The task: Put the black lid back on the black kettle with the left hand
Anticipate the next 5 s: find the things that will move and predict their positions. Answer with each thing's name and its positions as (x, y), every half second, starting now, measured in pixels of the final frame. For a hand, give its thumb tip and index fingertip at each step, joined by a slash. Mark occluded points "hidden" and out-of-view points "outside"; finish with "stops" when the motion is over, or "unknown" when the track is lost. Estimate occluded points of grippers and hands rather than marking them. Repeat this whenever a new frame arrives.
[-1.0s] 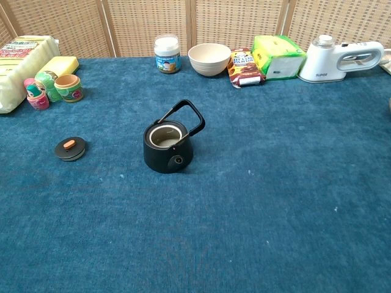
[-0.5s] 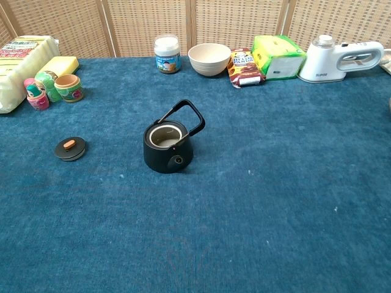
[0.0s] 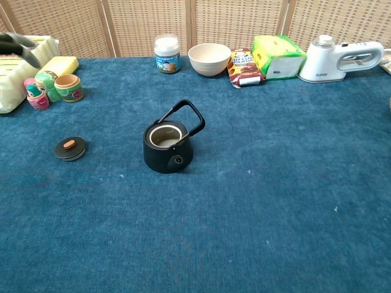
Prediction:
black lid with wooden knob: (70, 149) (70, 149) (70, 149) (70, 149) (70, 149) (68, 148) (75, 137) (102, 115) (140, 119) (159, 128) (167, 131)
five-fingered robot hand: (0, 116)/(39, 67) (36, 146)/(73, 103) (49, 156)/(88, 117) (55, 162)/(90, 129) (55, 165)/(85, 136) (54, 157)/(81, 137) (60, 147)/(87, 126) (87, 128)/(116, 103) (125, 130)/(154, 108) (145, 138)/(172, 116) (153, 142)/(181, 117)

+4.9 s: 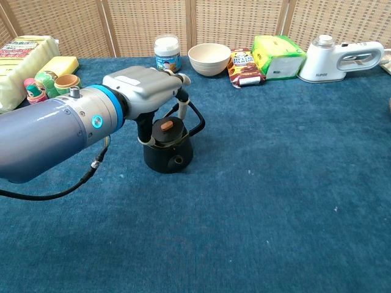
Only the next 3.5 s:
five-fingered robot hand: (154, 142)/(181, 118) (148, 141)/(178, 114) (154, 137)/(184, 101) (154, 118)/(185, 76) (158, 114)/(188, 68) (161, 121)/(190, 77) (164, 114)/(193, 67) (73, 77)/(100, 13)

